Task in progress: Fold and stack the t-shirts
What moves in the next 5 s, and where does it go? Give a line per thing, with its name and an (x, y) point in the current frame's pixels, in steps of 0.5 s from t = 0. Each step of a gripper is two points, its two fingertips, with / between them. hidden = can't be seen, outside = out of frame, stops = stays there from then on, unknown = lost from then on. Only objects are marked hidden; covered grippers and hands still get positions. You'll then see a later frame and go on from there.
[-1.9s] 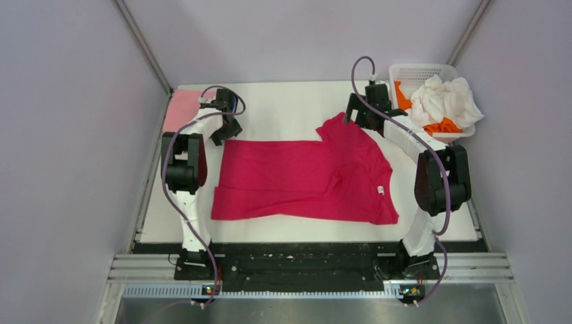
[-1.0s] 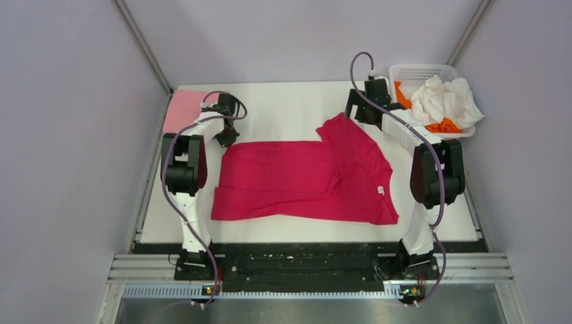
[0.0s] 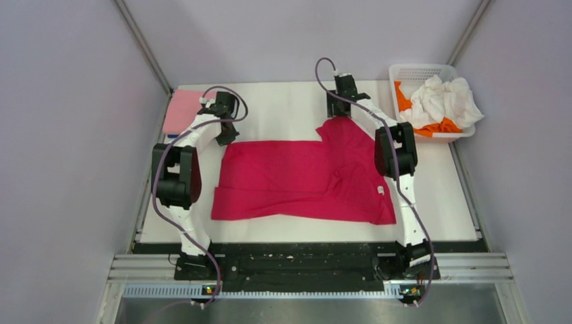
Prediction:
crimson t-shirt: (309, 175) (309, 177) (308, 179) (307, 187) (305, 191) (305, 191) (305, 191) (305, 191) (305, 191) (304, 188) (302, 177)
robot's left gripper: (228, 143)/(228, 143) (228, 142)/(228, 142) (228, 146)/(228, 146) (221, 159)/(221, 159) (219, 179)/(219, 179) (206, 187)/(225, 173) (227, 189)/(247, 176) (223, 192)/(243, 179) (223, 177)/(245, 166) (229, 190)/(251, 180) (237, 203)/(259, 192)
robot's right gripper: (331, 115)/(346, 113) (341, 118)/(341, 118) (353, 123)/(353, 123) (360, 142)/(361, 142) (363, 179)/(366, 180) (346, 199)/(371, 202) (326, 183)/(350, 184) (303, 205)/(324, 197) (325, 188)/(349, 187) (335, 203)/(358, 208) (337, 164)/(358, 172)

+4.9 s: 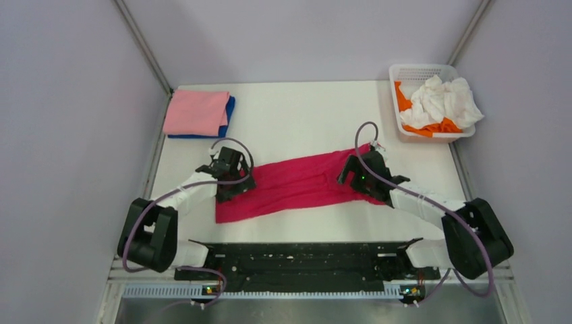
crimson t-shirt: (302, 183) (301, 162) (300, 154) (306, 151) (306, 151) (307, 150) (307, 150) (305, 161) (307, 160) (309, 146) (309, 140)
robot's left gripper: (231, 199)/(253, 188) (264, 210)/(285, 199) (295, 211)/(317, 203) (303, 204)/(326, 199) (264, 200)/(289, 198) (254, 206)/(274, 203) (270, 209)/(270, 209) (268, 222)/(268, 222) (272, 216)/(272, 216) (279, 165)/(279, 165) (282, 143)/(282, 143)
robot's right gripper: (339, 178)/(361, 187) (314, 125)/(334, 129) (304, 108)/(322, 107) (314, 103)/(332, 99) (327, 132)/(350, 132) (309, 210)/(329, 207) (308, 221)/(320, 220) (314, 235)/(314, 235) (314, 232)/(314, 232) (323, 178)/(324, 178) (326, 154)/(326, 154)

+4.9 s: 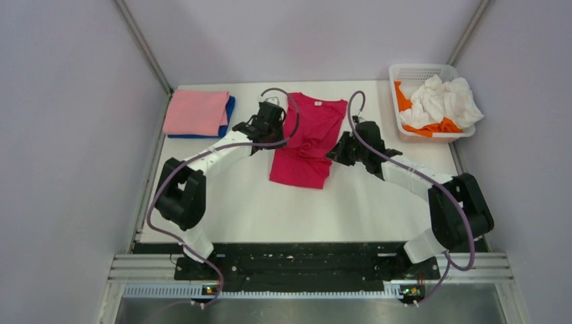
crimson t-shirt: (309, 140) (309, 140) (309, 140) (309, 140) (310, 140) (306, 153) (301, 166) (298, 170) (298, 167) (300, 163) (301, 161)
robot's left gripper: (282, 143)/(282, 143) (276, 136)/(294, 133) (266, 140)/(287, 134) (261, 179)/(278, 174) (270, 177)/(280, 173) (273, 184)/(273, 184) (259, 192)/(259, 192) (261, 165)/(261, 165) (274, 139)/(274, 139) (278, 130)/(281, 129) (270, 147)/(291, 139)
robot's right gripper: (326, 155)/(327, 156) (328, 146)/(329, 146) (332, 134)/(348, 144) (320, 185)/(331, 188) (321, 185)/(323, 186) (320, 193)/(321, 193) (315, 212)/(316, 212) (323, 181)/(323, 181) (332, 157)/(332, 157) (331, 150)/(332, 150) (322, 136)/(336, 143)

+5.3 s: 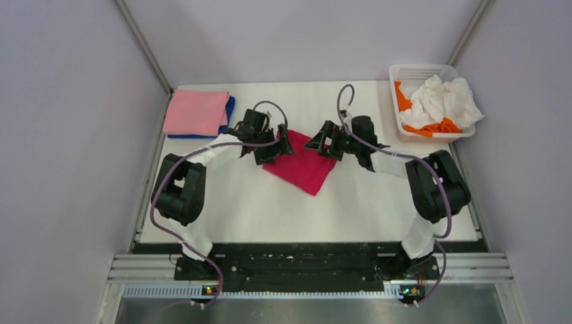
crimson t-shirt: (301, 161) (302, 159) (302, 159) (301, 159) (299, 159) (281, 149) (246, 125) (220, 107) (209, 106) (200, 112) (199, 114)
robot's left gripper: (275, 162)/(295, 154) (272, 179)/(292, 172) (266, 154)/(289, 149) (266, 150)/(286, 148) (278, 150)/(282, 150) (257, 131)/(257, 131) (227, 104)/(227, 104) (217, 84)/(217, 84) (200, 82)/(200, 82) (184, 86)/(184, 86) (161, 95)/(185, 93)
robot's right gripper: (305, 146)/(318, 152) (304, 146)/(318, 153) (327, 142)/(344, 146) (337, 161)/(356, 167) (343, 164)/(363, 169) (353, 162)/(375, 169) (362, 161)/(385, 169) (364, 161)/(387, 170) stops

